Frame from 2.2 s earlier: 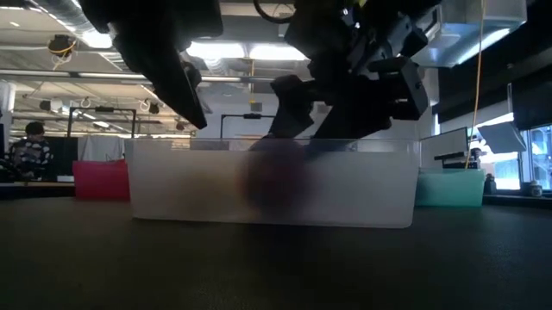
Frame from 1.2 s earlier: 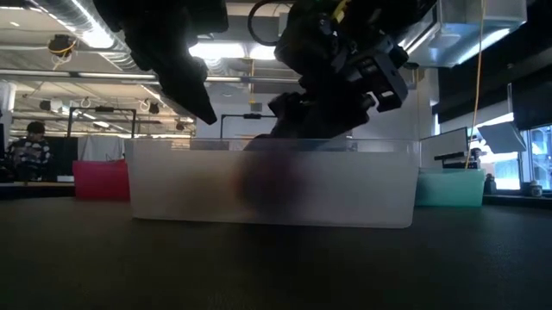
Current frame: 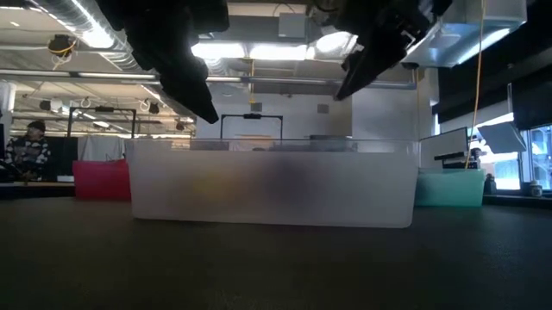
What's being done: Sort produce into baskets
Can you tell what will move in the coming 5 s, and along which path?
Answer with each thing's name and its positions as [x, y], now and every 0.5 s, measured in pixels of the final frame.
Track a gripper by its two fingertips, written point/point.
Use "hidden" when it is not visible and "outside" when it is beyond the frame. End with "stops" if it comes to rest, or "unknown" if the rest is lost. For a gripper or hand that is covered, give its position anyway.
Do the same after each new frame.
dark red round produce: [289, 178] [278, 181] [274, 183] [277, 183] [280, 174] [289, 120] [298, 71] [294, 85] [278, 124] [262, 163] [256, 179]
left gripper: [212, 124]/[218, 120] [249, 126]/[258, 111] [276, 147]/[287, 131] [281, 172]/[293, 159] [278, 168]/[292, 157] [285, 118]/[304, 102] [293, 73]/[317, 52] [295, 72]/[317, 52] [294, 74]/[310, 56] [293, 77]/[304, 60] [275, 101]/[281, 91]
right gripper: [335, 98]/[338, 101] [333, 110]/[337, 114] [334, 117]/[337, 121] [335, 118]/[338, 122] [339, 117]/[344, 121] [345, 88]/[342, 103] [343, 61]/[334, 87] [335, 65]/[328, 90] [326, 70]/[321, 94] [318, 75]/[314, 98] [320, 81]/[316, 104]

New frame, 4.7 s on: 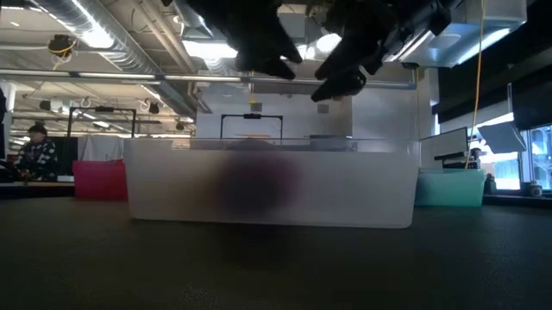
dark red round produce: [256, 179] [256, 179] [270, 180] [305, 181] [307, 182] [303, 183] [313, 163] [345, 124] [371, 123] [374, 138] hidden
left gripper: [293, 78]/[301, 61] [262, 116]/[267, 111] [238, 146]/[246, 141] [250, 171]/[265, 164] [263, 174]/[276, 167] [263, 173]/[277, 166] [260, 154]/[270, 143] [255, 124]/[261, 112] [257, 120]/[260, 115] stops
right gripper: [315, 77]/[311, 99] [323, 84]/[318, 107] [311, 93]/[306, 117] [292, 159]/[309, 172] [298, 168]/[314, 177] [298, 170]/[317, 178] [308, 149]/[325, 156] [337, 113]/[350, 117] [361, 116]/[373, 120] [367, 148]/[381, 151] [369, 175]/[387, 177]

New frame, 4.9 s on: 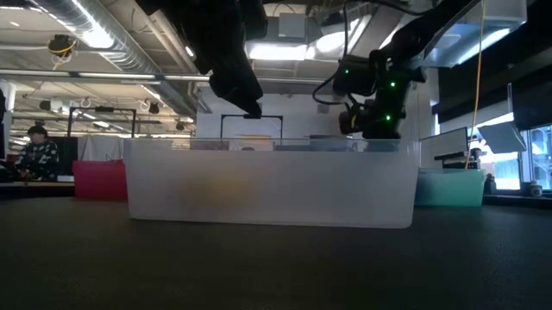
yellow lemon: hidden hidden hidden hidden hidden hidden hidden hidden hidden [503, 118] [420, 92]
left gripper: [258, 120]/[261, 115] [259, 118]/[263, 112] [259, 118]/[264, 112] [259, 119]/[263, 113] [259, 118]/[264, 112] [263, 115]/[269, 99] [265, 113]/[272, 90] stops
right gripper: [369, 176]/[386, 178] [366, 171]/[388, 173] [394, 123]/[418, 138] [444, 46]/[466, 83] outside outside [528, 153]/[550, 161] [519, 147]/[545, 156] [504, 137]/[535, 147] [478, 122]/[510, 135] [413, 88]/[424, 114]

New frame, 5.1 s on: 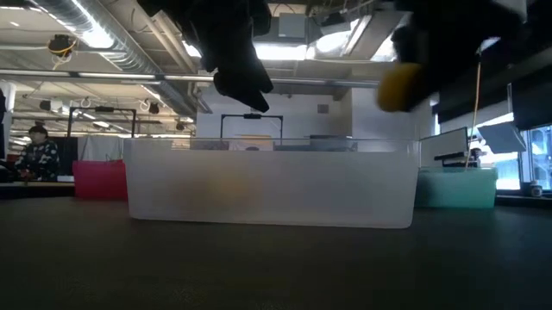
yellow lemon: [403, 87] [333, 131] [338, 161] [336, 188] [335, 194] stops
right gripper: [399, 81]/[406, 109] [329, 126]/[335, 149] [333, 158]/[348, 171] [338, 154]/[357, 169] [370, 88]/[375, 133] outside outside outside outside outside outside

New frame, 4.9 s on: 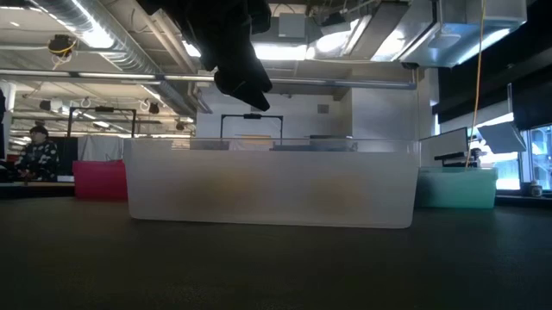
left gripper: [267, 110]/[272, 88] [267, 110]/[271, 87] [267, 109]/[270, 87] [259, 99]/[262, 80] [237, 76]/[241, 64] [216, 53]/[220, 48] [226, 72]/[233, 65] [237, 92]/[245, 83] [246, 106]/[256, 96] [250, 109]/[261, 98] [262, 128]/[277, 116]
right gripper: outside outside outside outside outside [348, 75]/[356, 78] [331, 107]/[340, 111] [314, 139]/[325, 144] [299, 165]/[310, 170] [289, 148]/[301, 152] [308, 123]/[313, 128]

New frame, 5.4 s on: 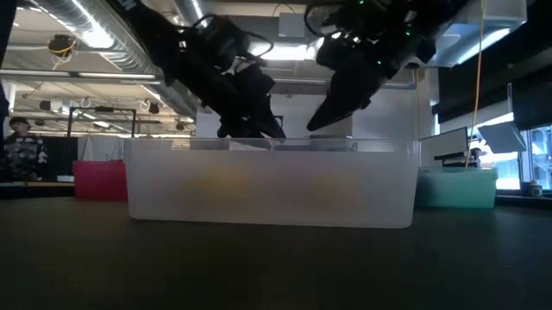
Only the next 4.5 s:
bright red apple: hidden hidden hidden [277, 135] [207, 110] [188, 136] [175, 158] hidden hidden hidden
left gripper: [268, 149]/[286, 140] [267, 168]/[292, 158] [269, 169]/[288, 160] [269, 123]/[280, 121] [199, 96]/[210, 95] [180, 126]/[191, 125] [168, 148]/[179, 147] [166, 171]/[181, 167] [159, 178]/[186, 174] [159, 164]/[185, 158]
right gripper: [306, 127]/[310, 132] [299, 119]/[303, 125] [299, 117]/[303, 124] [299, 117]/[303, 124] [299, 117]/[303, 124] [298, 116]/[302, 123] stops

